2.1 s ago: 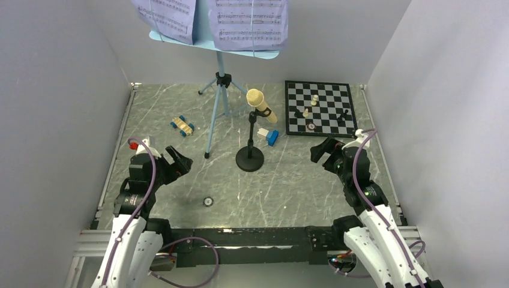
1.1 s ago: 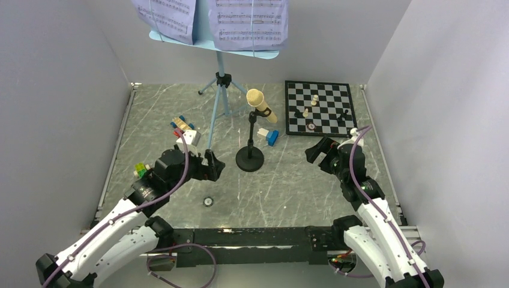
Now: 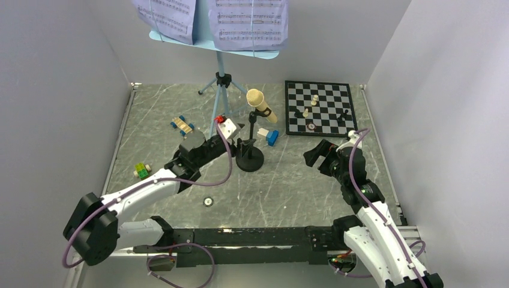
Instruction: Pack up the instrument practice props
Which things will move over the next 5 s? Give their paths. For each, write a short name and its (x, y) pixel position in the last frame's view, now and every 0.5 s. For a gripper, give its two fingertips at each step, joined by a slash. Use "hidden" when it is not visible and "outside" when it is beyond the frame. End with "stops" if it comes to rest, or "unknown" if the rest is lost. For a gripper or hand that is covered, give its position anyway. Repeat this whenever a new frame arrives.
beige microphone: (262, 105) (262, 105) (263, 106) (256, 113) (249, 124) (249, 132) (249, 129) stops
black microphone stand: (251, 148) (251, 148) (251, 148) (248, 156) (245, 168) (246, 176) stops
robot's left gripper: (244, 126)/(255, 139) (254, 124)/(260, 131) (256, 124)/(258, 126) (251, 131)/(253, 134) (241, 140)/(243, 142) (243, 151)/(246, 153) (238, 147)/(248, 151) (229, 143)/(253, 154) (225, 139)/(246, 153) (245, 138)/(260, 154) (245, 137)/(252, 143)
robot's right gripper: (305, 154)/(324, 161) (305, 154)/(323, 162) (304, 155)/(323, 162) (295, 158)/(313, 161) (291, 158)/(310, 159) (292, 157)/(311, 159) (293, 157)/(311, 159) (293, 160)/(312, 162) (283, 165)/(301, 164) (268, 170)/(285, 167) (263, 168)/(280, 166)

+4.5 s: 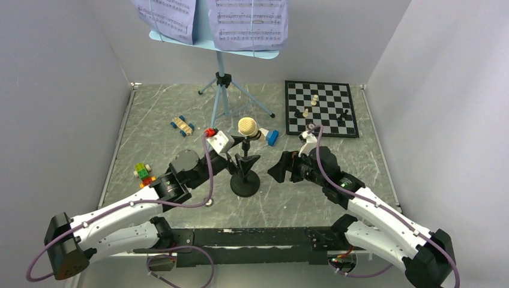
robot's left gripper: (244, 138)/(259, 155) (245, 137)/(252, 143) (246, 138)/(251, 142) (243, 137)/(253, 145) (240, 144)/(249, 152) (250, 148)/(251, 149) (249, 149)/(250, 150) (245, 148)/(246, 148) (245, 148)/(246, 148) (244, 147)/(245, 148) (249, 150)/(250, 151)
robot's right gripper: (269, 170)/(286, 167) (263, 168)/(280, 166) (252, 174)/(268, 171) (247, 174)/(263, 171) (251, 171)/(267, 168) (251, 172)/(267, 169) (248, 174)/(262, 170) (242, 174)/(255, 169) (241, 170)/(244, 169) (243, 169)/(245, 169) (249, 171)/(250, 170)

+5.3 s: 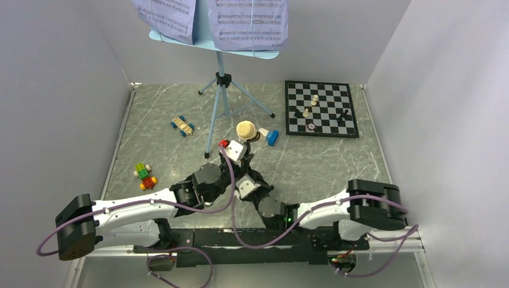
robot's right gripper: (250, 173)/(251, 172) (251, 179)/(257, 173) (256, 186)/(275, 171) (260, 166)/(277, 163) (248, 169)/(257, 174) (246, 170)/(249, 176) (246, 170)/(247, 173) (247, 171)/(249, 172) (248, 171)/(253, 170) (247, 170)/(253, 173) (247, 172)/(247, 172)

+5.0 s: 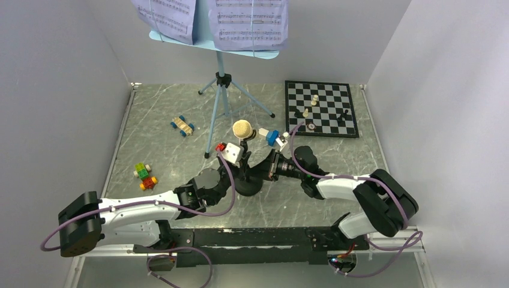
beige microphone: (243, 130) (247, 131) (250, 132) (253, 132) (257, 134) (260, 134) (263, 137) (260, 143) stops
black microphone stand: (247, 173) (250, 174) (251, 175) (253, 175) (254, 177) (255, 177) stops
robot's left gripper: (248, 150)/(249, 151) (252, 151)/(253, 152) (257, 153)/(258, 154) (258, 154)/(259, 155) (258, 156)/(259, 156) (259, 156)/(260, 156) (261, 160)/(262, 161) (256, 162)/(261, 165) (246, 162)/(261, 171) (241, 160)/(260, 173) (247, 153)/(265, 166)
robot's right gripper: (247, 172)/(248, 172) (253, 173)/(253, 172) (257, 175)/(258, 174) (256, 176)/(257, 175) (257, 188)/(271, 174) (278, 172)/(300, 164) (273, 171)/(293, 166) stops

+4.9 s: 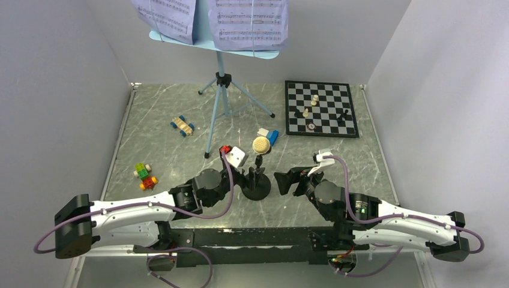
beige microphone: (262, 145) (261, 145) (260, 146) (257, 150) (257, 153) (258, 156) (259, 153) (258, 151) stops
robot's left gripper: (246, 154)/(264, 167) (255, 155)/(266, 164) (258, 158)/(263, 162) (255, 164)/(260, 167) (257, 165)/(261, 169) (252, 164)/(261, 171) (245, 161)/(261, 174) (251, 160)/(261, 168) (254, 162)/(257, 166) stops
robot's right gripper: (275, 172)/(296, 167) (273, 173)/(293, 168) (268, 176)/(288, 168) (269, 172)/(290, 161) (267, 172)/(289, 159) (269, 171)/(290, 158) (269, 172)/(290, 159) (270, 173)/(291, 159) (268, 170)/(289, 156) (259, 163)/(280, 148) (257, 159)/(277, 142)

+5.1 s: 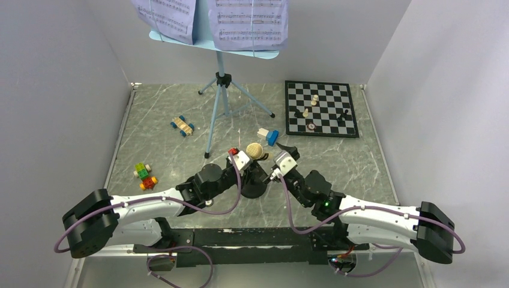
beige microphone: (254, 150) (256, 150) (258, 149) (261, 148) (270, 147) (289, 141) (308, 136) (302, 144) (272, 159) (248, 163) (234, 157)
robot's left gripper: (254, 164)/(258, 168) (255, 165)/(258, 168) (257, 164)/(260, 168) (258, 164)/(261, 168) (258, 164)/(261, 168) (257, 164)/(260, 168) (248, 160)/(261, 172) (235, 151)/(255, 166) (227, 155)/(239, 178) (246, 165)/(252, 191) (248, 173)/(250, 181)
robot's right gripper: (256, 161)/(275, 143) (252, 155)/(271, 138) (255, 151)/(261, 144) (258, 151)/(265, 144) (271, 141)/(280, 136) (297, 128)/(308, 126) (302, 139)/(312, 137) (299, 144)/(309, 142) (266, 154)/(273, 147) (238, 166)/(243, 158) (233, 163)/(238, 152)

